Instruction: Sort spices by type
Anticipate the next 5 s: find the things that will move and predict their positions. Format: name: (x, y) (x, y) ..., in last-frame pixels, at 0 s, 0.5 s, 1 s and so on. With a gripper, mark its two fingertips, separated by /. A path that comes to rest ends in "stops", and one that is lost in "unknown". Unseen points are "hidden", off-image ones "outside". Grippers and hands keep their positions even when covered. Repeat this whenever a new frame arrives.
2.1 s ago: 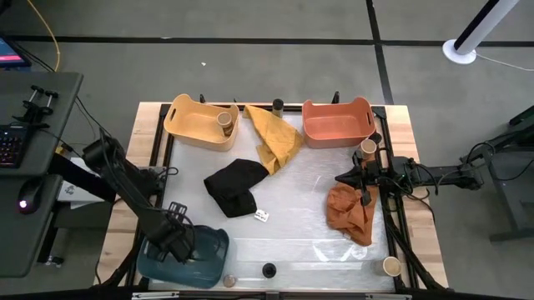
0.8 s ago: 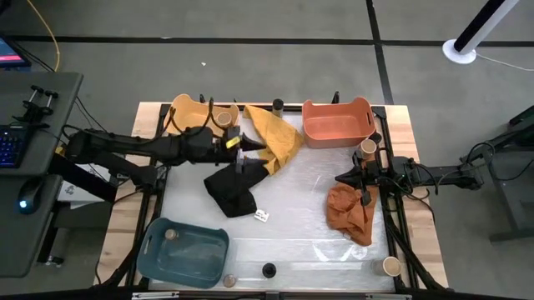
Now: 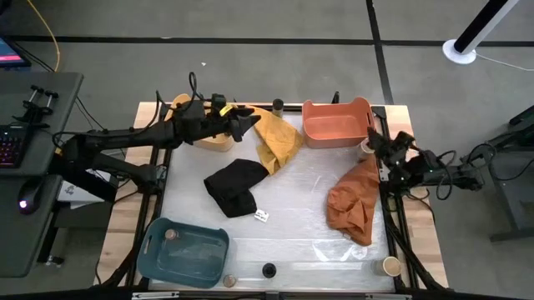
gray spice canister with tan lid: (365, 152) (365, 152) (365, 152) (365, 152) (365, 152) (365, 150) (348, 142) (330, 134) (312, 129) (293, 136) (274, 142)
robot's left gripper: (254, 109)/(260, 115) (250, 93)/(251, 99) (237, 97)/(237, 106) (237, 99)/(237, 108) (237, 100)/(237, 107) (237, 100)/(237, 107) (237, 100)/(237, 107) (237, 100)/(237, 107) (238, 101)/(237, 108) (252, 121)/(252, 134) (274, 131)/(275, 145)
robot's right gripper: (368, 126)/(368, 126) (348, 102)/(348, 102) (356, 129)/(358, 129) (360, 151)/(378, 147) (358, 148)/(377, 145) (357, 147)/(376, 145) (359, 150)/(375, 147) (357, 155)/(371, 150) (306, 121)/(315, 115) (279, 132)/(285, 121) (276, 145)/(281, 133)

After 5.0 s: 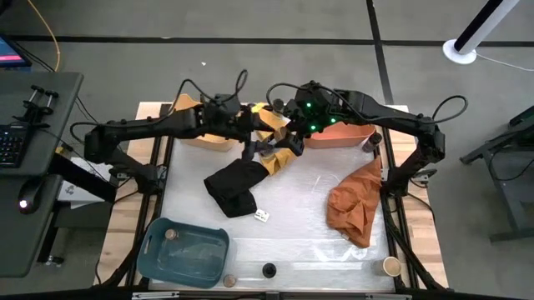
robot's left gripper: (274, 131)/(275, 145) (272, 143)/(272, 156) (267, 143)/(267, 156) (270, 141)/(269, 154) (250, 132)/(253, 145) (253, 130)/(254, 147) (259, 120)/(263, 136) (257, 124)/(257, 142) (262, 129)/(260, 148) (268, 126)/(268, 146) (273, 127)/(271, 148)
robot's right gripper: (276, 145)/(281, 133) (275, 147)/(279, 134) (268, 144)/(271, 130) (268, 145)/(270, 130) (270, 144)/(272, 129) (270, 143)/(272, 128) (268, 140)/(271, 125) (269, 137)/(272, 122) (268, 138)/(271, 123) (271, 143)/(272, 126) (268, 137)/(268, 119)

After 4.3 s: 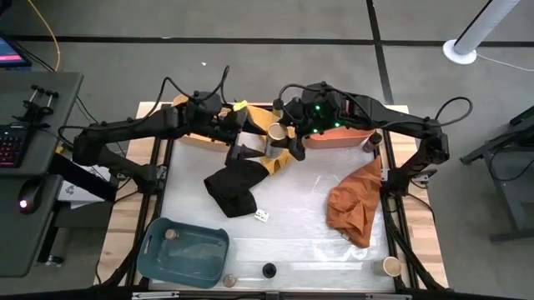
gray spice canister with tan lid: (275, 140) (273, 136) (270, 132) (269, 129) (254, 120) (217, 105) (201, 108) (201, 110) (205, 111) (206, 114) (207, 115)
robot's left gripper: (267, 133)/(265, 153) (269, 125)/(269, 145) (277, 129)/(275, 149) (277, 131)/(276, 146) (259, 119)/(262, 133) (217, 103)/(225, 111) (195, 109)/(206, 110) (197, 108)/(208, 109) (202, 113)/(213, 114) (201, 110)/(214, 112) (202, 104)/(216, 106)
robot's right gripper: (271, 145)/(272, 129) (270, 139)/(270, 122) (266, 136)/(266, 118) (267, 137)/(268, 120) (271, 115)/(276, 96) (283, 107)/(293, 91) (261, 110)/(272, 101) (258, 116)/(267, 108) stops

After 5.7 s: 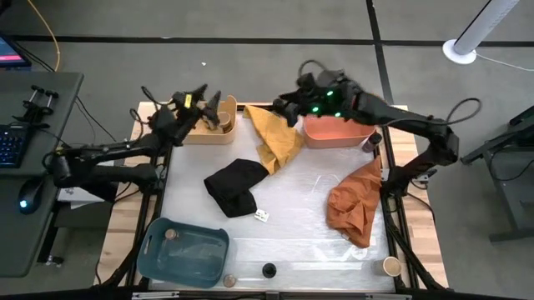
green spice bottle with black cap: (269, 270) (269, 270) (269, 270) (269, 270) (269, 270) (269, 270) (269, 270) (269, 270) (269, 270) (277, 256) (282, 193)
robot's left gripper: (209, 86)/(221, 92) (266, 136)/(268, 152) (267, 174)/(269, 188) (252, 202)/(251, 223) (272, 251)/(264, 269) (271, 260)/(263, 279) (272, 258)/(264, 276) (275, 261)/(267, 279) (275, 263)/(267, 280) (280, 258)/(278, 268) (288, 187)/(287, 197)
robot's right gripper: (270, 106)/(279, 97) (290, 105)/(300, 95) (299, 125)/(305, 111) (301, 168)/(309, 153) (304, 207)/(315, 193) (309, 216)/(319, 200) (310, 215)/(320, 198) (310, 214)/(320, 198) (310, 214)/(320, 198) (309, 213)/(320, 197) (299, 188)/(314, 180)

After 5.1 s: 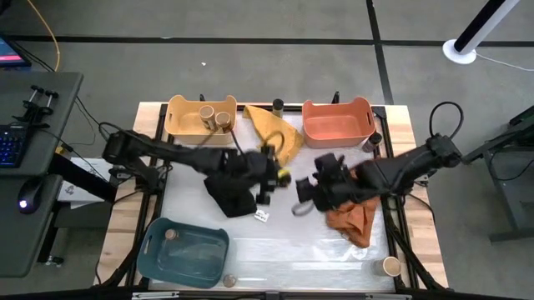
green spice bottle with black cap: (283, 178) (282, 137) (284, 113) (283, 100) (285, 100) (292, 97) (298, 95) (295, 95) (285, 97) (280, 99) (282, 100)
robot's left gripper: (288, 174)/(287, 184) (284, 132)/(285, 141) (284, 103)/(287, 111) (279, 87)/(279, 93) (282, 94)/(283, 102) (282, 92)/(284, 100) (267, 82)/(269, 93) (273, 77)/(274, 87) (275, 78)/(275, 90) (281, 95)/(280, 107) (269, 94)/(270, 106)
robot's right gripper: (296, 180)/(312, 174) (298, 143)/(311, 132) (301, 118)/(306, 106) (290, 105)/(295, 90) (275, 109)/(281, 95) (279, 105)/(281, 99) (299, 98)/(302, 92) (286, 95)/(289, 89) (273, 96)/(275, 91) (272, 106)/(273, 100) (284, 94)/(286, 88)

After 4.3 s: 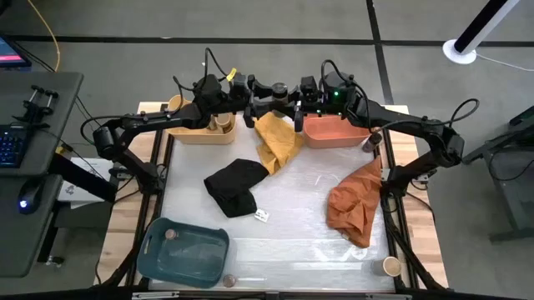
green spice bottle with black cap: (279, 98) (281, 100) (283, 101) (285, 103) (281, 103) (278, 103) (274, 107) (272, 127) (275, 128) stops
robot's left gripper: (280, 92)/(281, 103) (266, 91)/(266, 102) (282, 104)/(281, 117) (284, 103)/(283, 116) (287, 112)/(285, 125) (286, 116)/(285, 124) (276, 115)/(276, 122) (270, 128)/(270, 136) (272, 129)/(272, 137) stops
robot's right gripper: (271, 105)/(272, 99) (284, 94)/(286, 88) (280, 101)/(281, 94) (277, 109)/(278, 102) (271, 117)/(271, 111) (270, 118)/(270, 110) (286, 101)/(290, 89) (283, 128)/(286, 114) (280, 131)/(283, 117) (275, 133)/(278, 119) (277, 127)/(280, 117)

